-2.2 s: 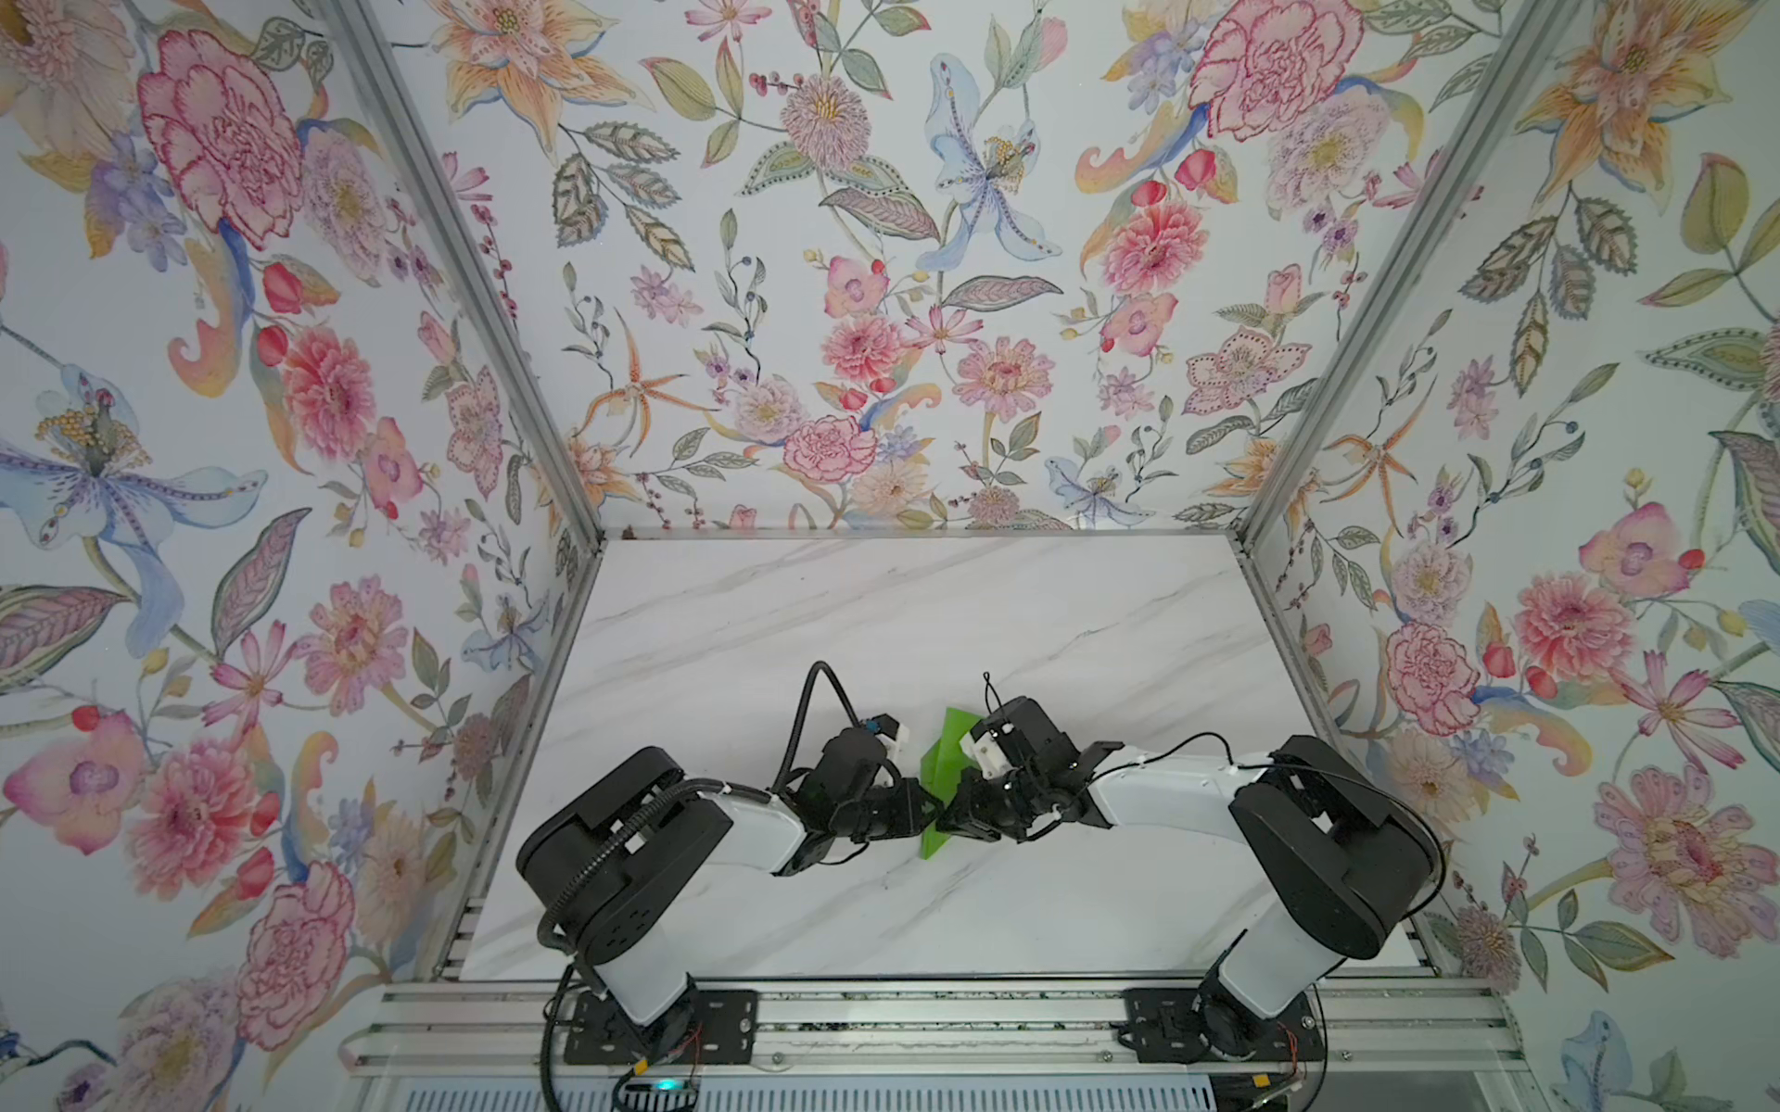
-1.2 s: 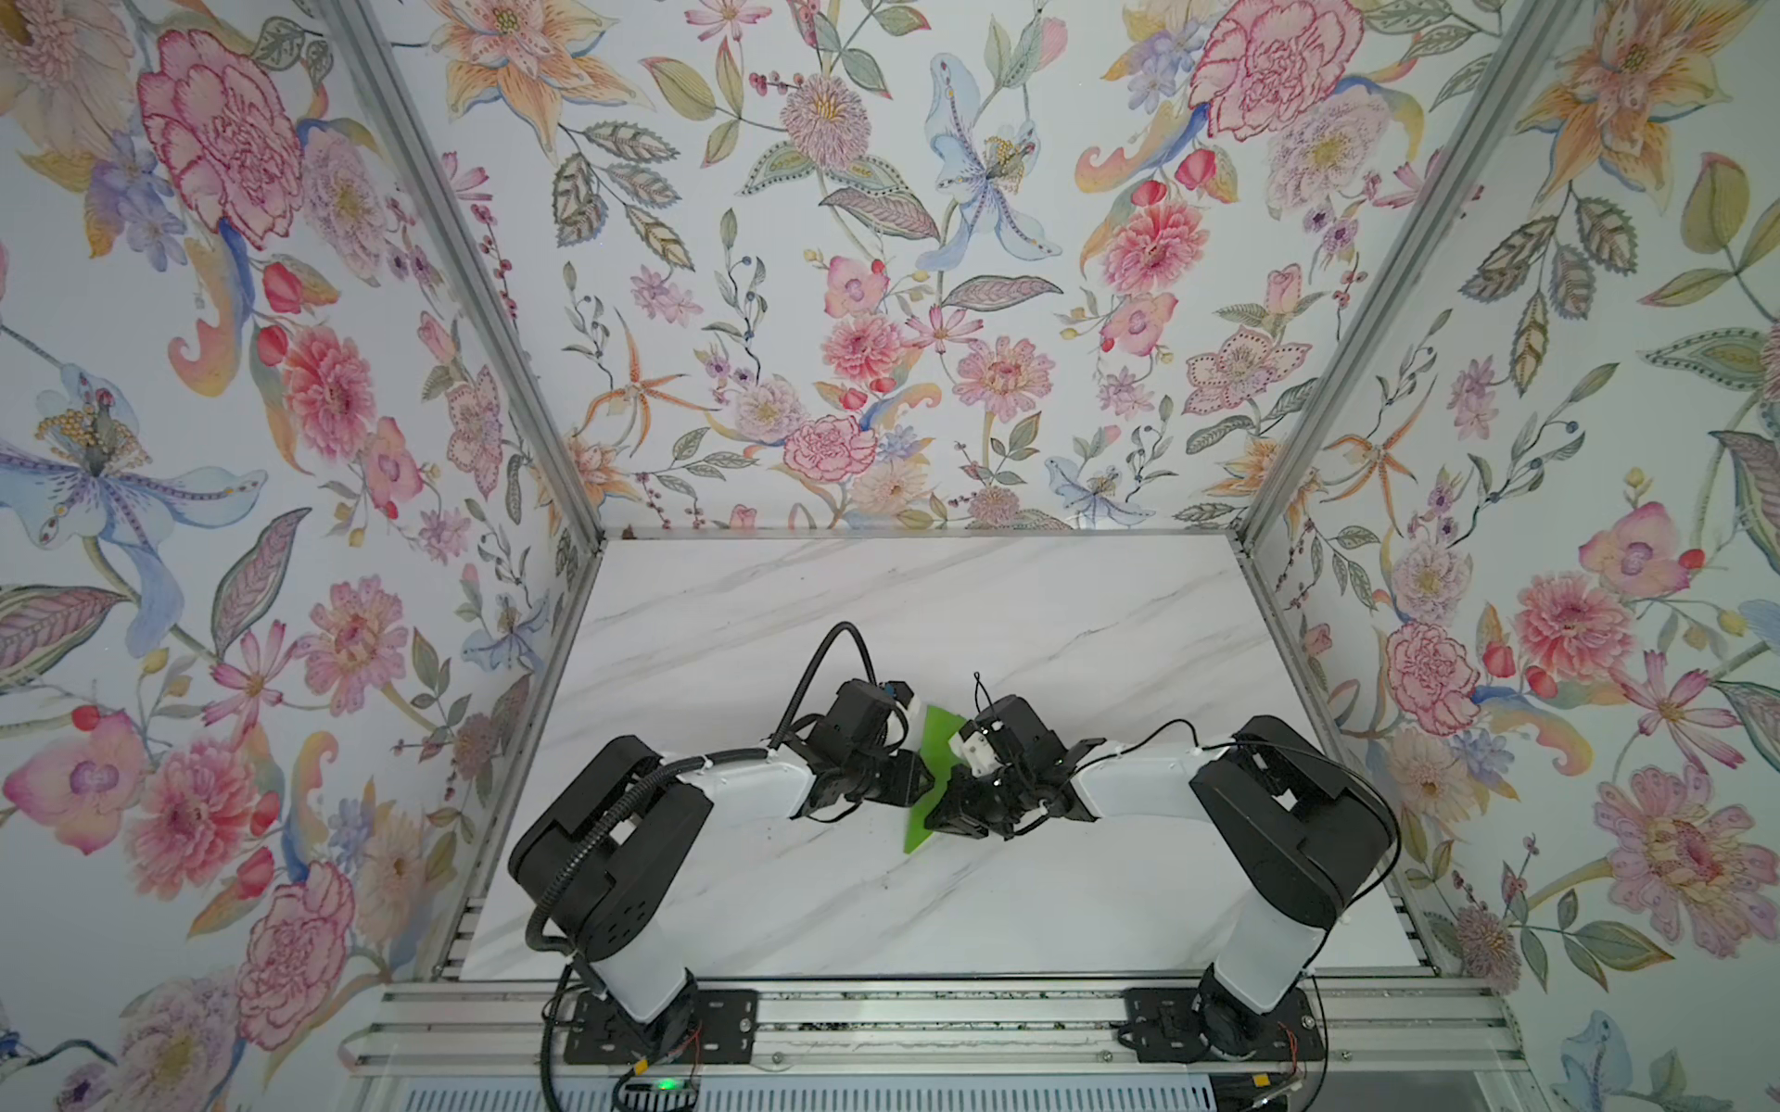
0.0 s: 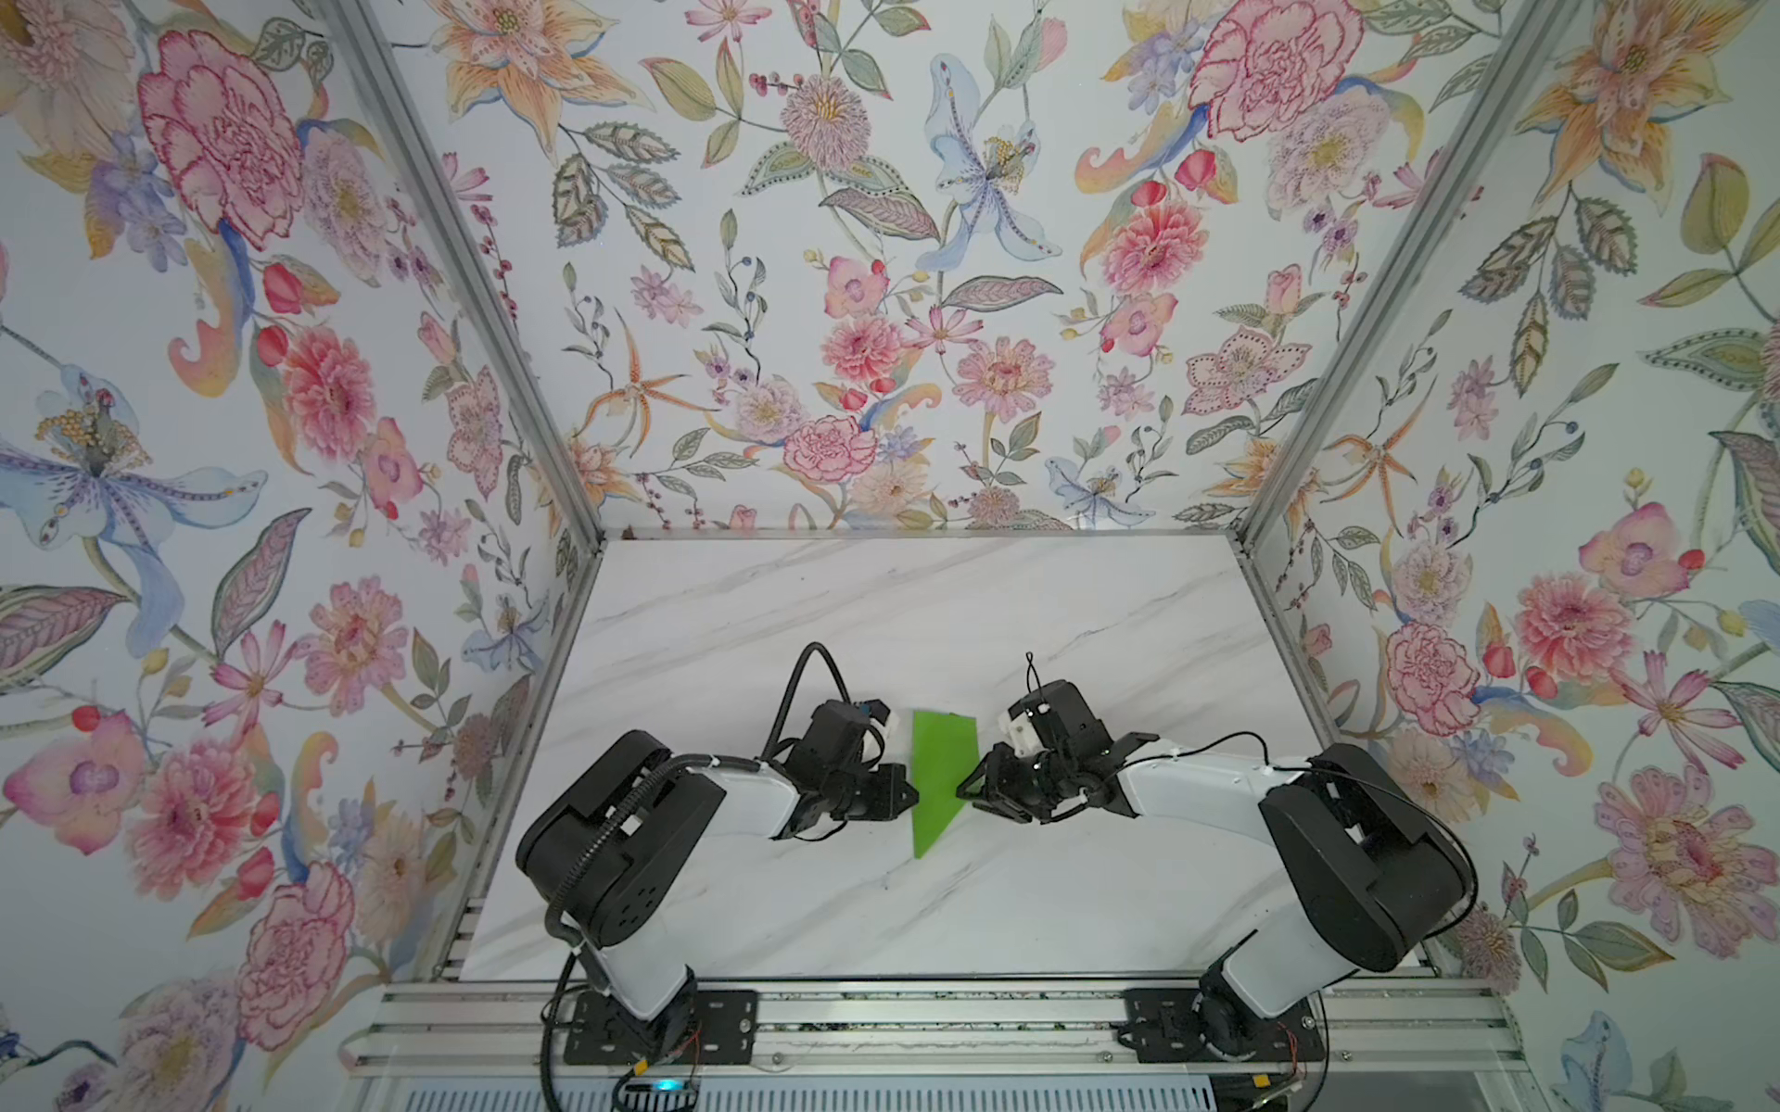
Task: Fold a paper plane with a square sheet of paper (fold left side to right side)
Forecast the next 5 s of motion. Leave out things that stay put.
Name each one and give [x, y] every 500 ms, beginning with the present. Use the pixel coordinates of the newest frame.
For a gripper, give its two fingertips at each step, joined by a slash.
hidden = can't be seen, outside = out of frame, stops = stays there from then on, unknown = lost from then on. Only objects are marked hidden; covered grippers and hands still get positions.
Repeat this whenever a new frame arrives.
robot's right gripper: [957, 793]/[972, 802] [964, 797]/[973, 804] [967, 794]/[967, 794] [937, 797]/[937, 797] [930, 797]/[931, 797] [925, 795]/[925, 795] [918, 792]/[919, 792] stops

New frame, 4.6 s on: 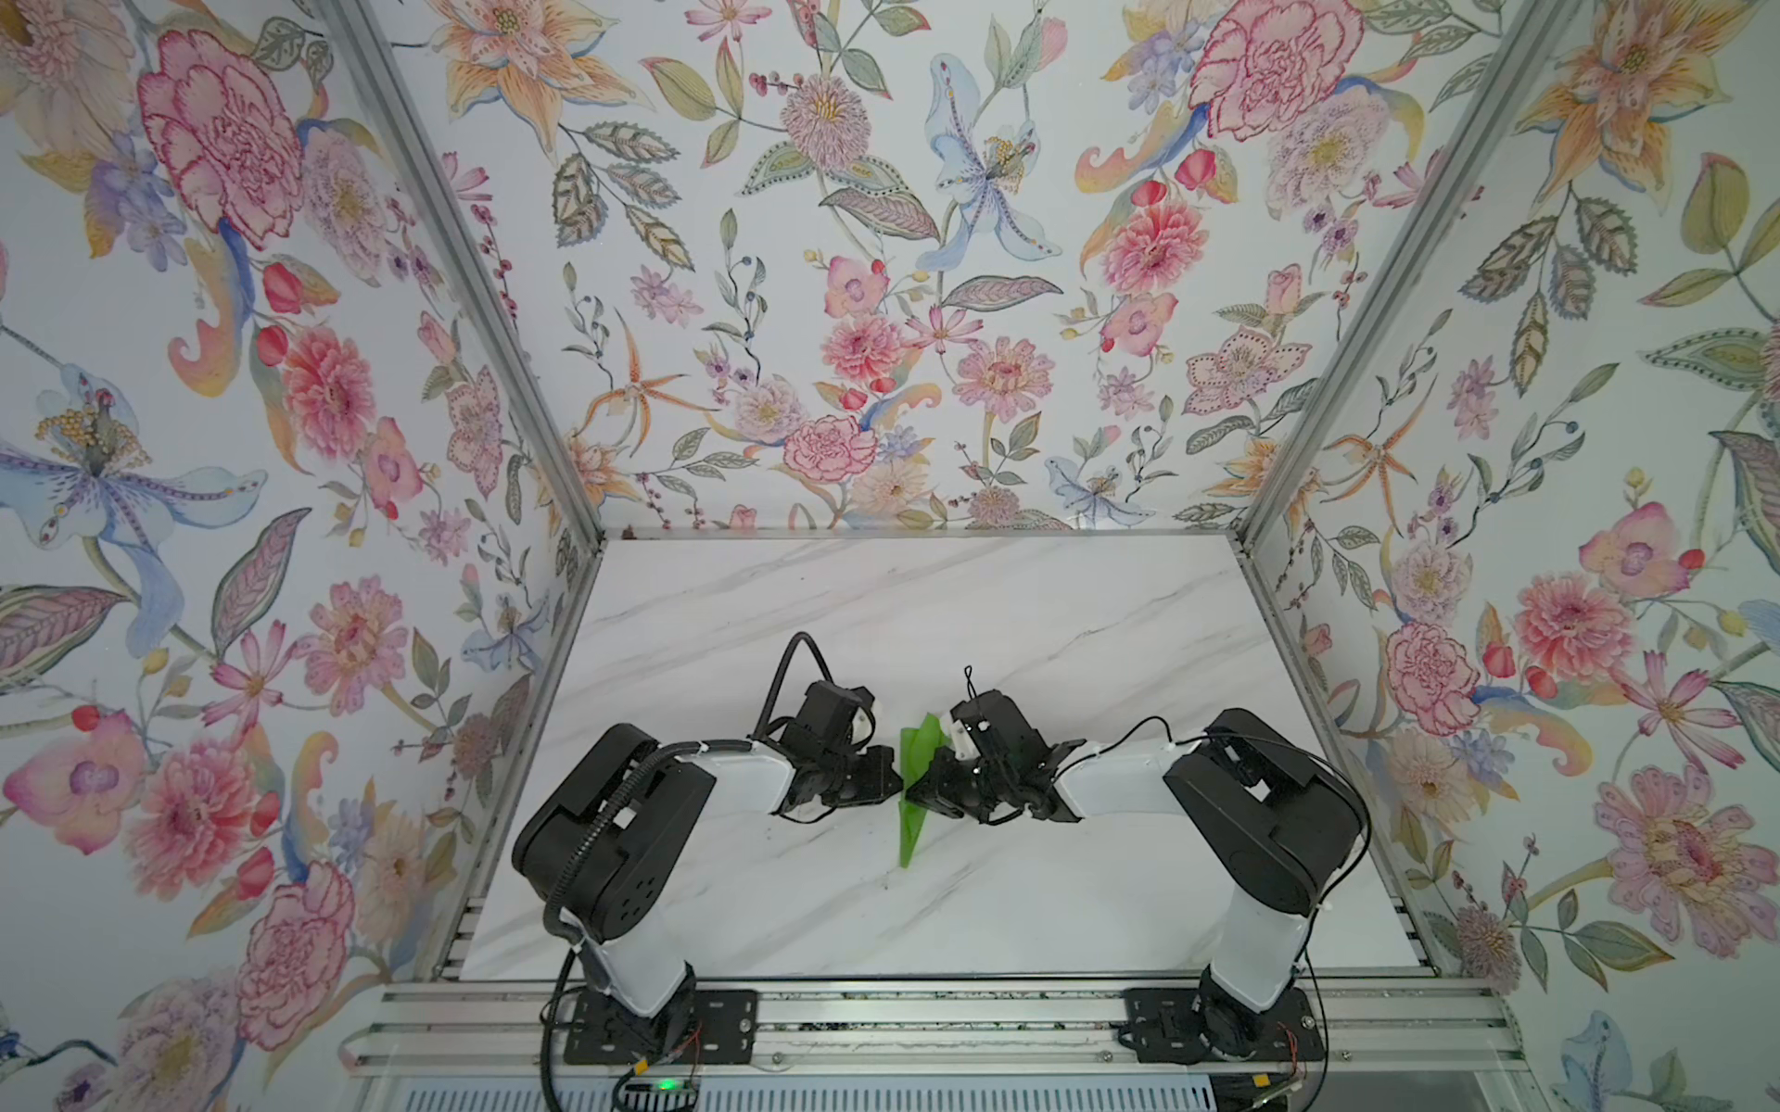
robot's left gripper: [899, 785]/[900, 785] [900, 785]/[900, 785] [900, 785]/[900, 785] [899, 781]/[899, 781] [901, 833]/[913, 831] [904, 837]/[904, 837] stops

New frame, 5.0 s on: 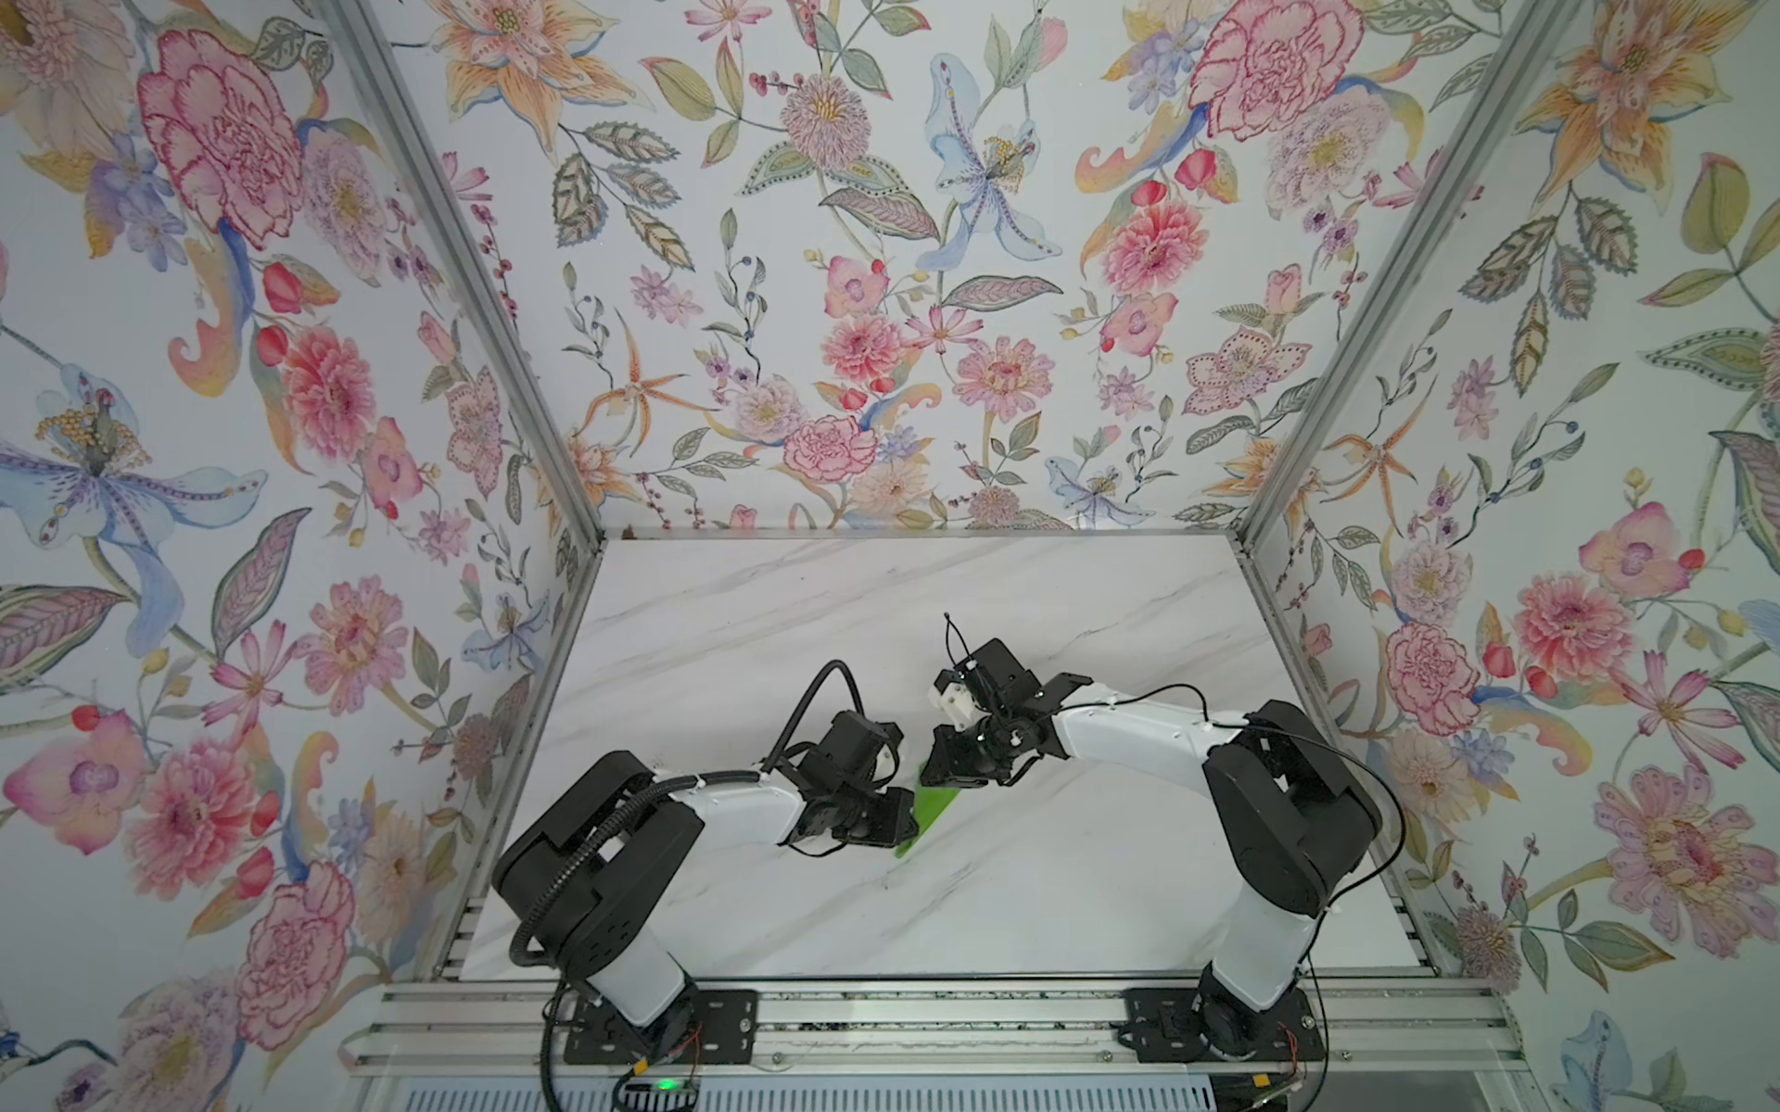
robot's left gripper: [916, 834]/[916, 834] [916, 834]/[916, 834] [887, 825]/[889, 825] [885, 785]/[893, 785] [921, 798]/[925, 799] [914, 811]/[914, 811] [916, 811]/[916, 811] [891, 818]/[892, 818] [836, 817]/[836, 817] [908, 781]/[908, 781] [907, 802]/[907, 802]
robot's right gripper: [922, 780]/[928, 780] [940, 788]/[945, 788] [952, 801]/[954, 801] [945, 799]/[946, 799] [945, 799]/[945, 799] [948, 800]/[949, 801] [920, 812]/[922, 812] stops

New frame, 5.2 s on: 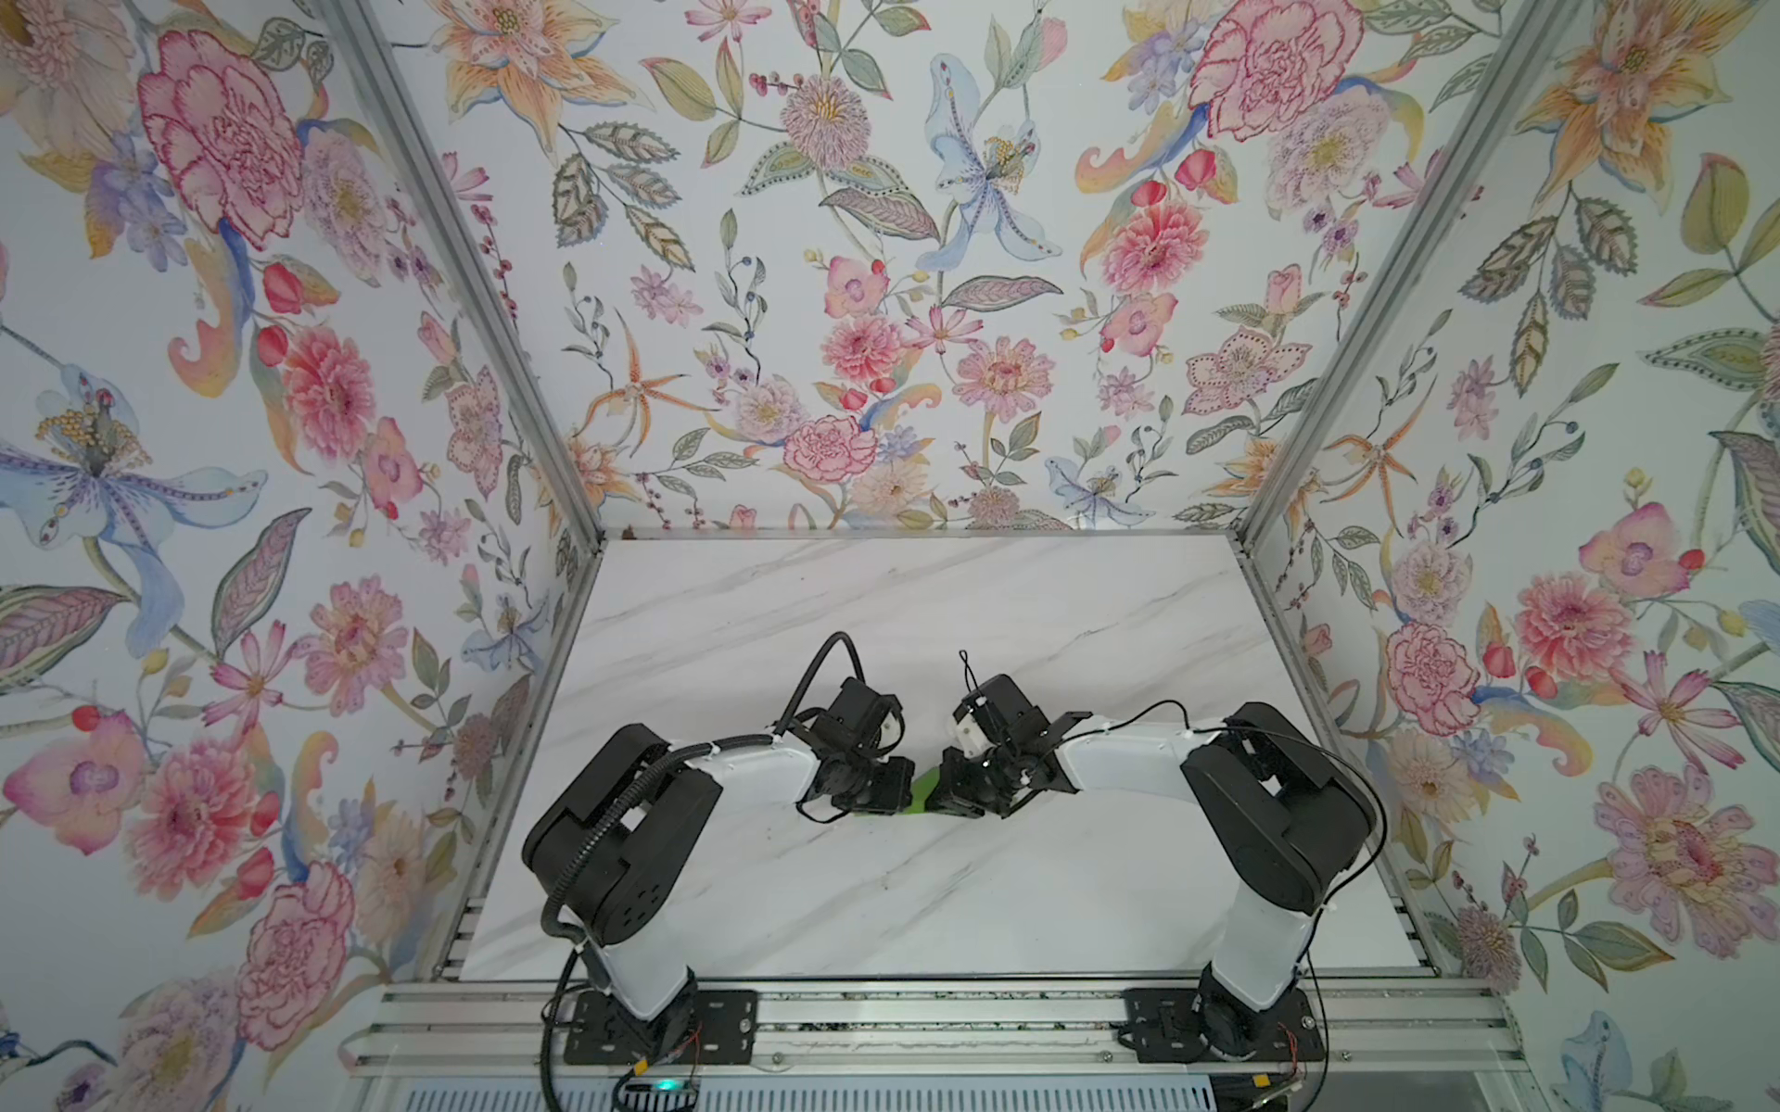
green paper sheet: [951, 790] [951, 790] [951, 790] [946, 798] [940, 806] [929, 831] [918, 856] [909, 860] [901, 865] [909, 853] [946, 803]
robot's left gripper: [908, 801]/[908, 801] [909, 800]/[909, 800] [910, 800]/[910, 800] [903, 759]/[912, 760] [877, 758]/[895, 759] [881, 780]/[898, 781] [861, 780]/[881, 781] [836, 787]/[858, 787] [835, 789]/[857, 788] [828, 787]/[850, 786] [824, 780]/[846, 779]
robot's right gripper: [930, 807]/[930, 808] [977, 805]/[978, 805] [1036, 802]/[1036, 802] [1009, 744]/[1025, 751] [928, 776]/[952, 781] [929, 853]/[956, 855] [875, 836]/[901, 837] [847, 865]/[875, 861] [891, 857]/[916, 853] [914, 846]/[914, 846] [961, 800]/[963, 785]

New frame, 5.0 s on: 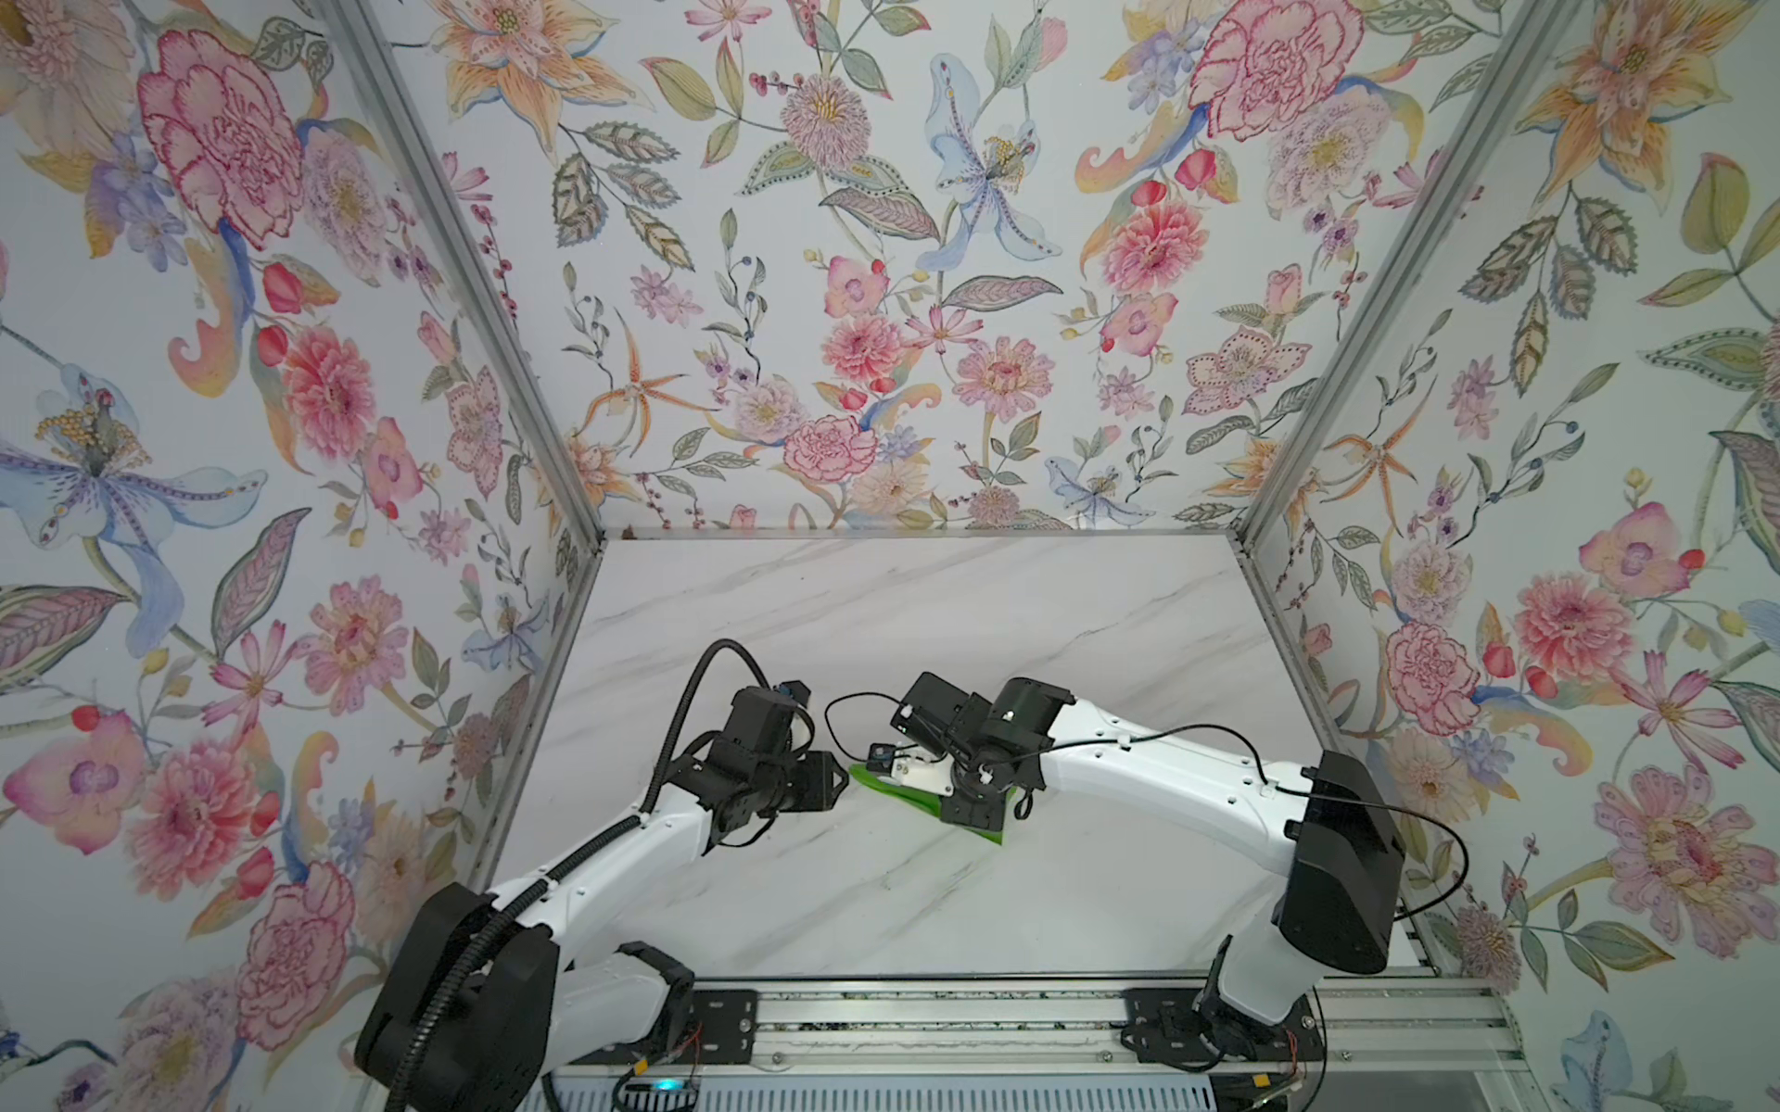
green paper sheet: [946, 803] [951, 812] [951, 812] [951, 797] [957, 798] [967, 796] [986, 798] [998, 743] [993, 690] [990, 670] [990, 670]
robot's left gripper: [824, 780]/[846, 779] [832, 779]/[854, 778] [870, 767]/[886, 766] [889, 822]/[903, 823] [926, 847]/[938, 848] [954, 864]/[967, 865] [963, 857]/[976, 858] [890, 782]/[905, 783] [807, 768]/[830, 766] [701, 739]/[772, 731] [641, 715]/[714, 706]
robot's right gripper: [961, 800]/[963, 785] [954, 785]/[983, 765] [940, 805]/[982, 824] [979, 785]/[1007, 810] [994, 786]/[1019, 805] [988, 769]/[1016, 785] [1001, 760]/[1003, 761] [1003, 683]/[1003, 683] [985, 621]/[996, 620] [1044, 608]/[1108, 613] [1140, 713]/[1208, 723]

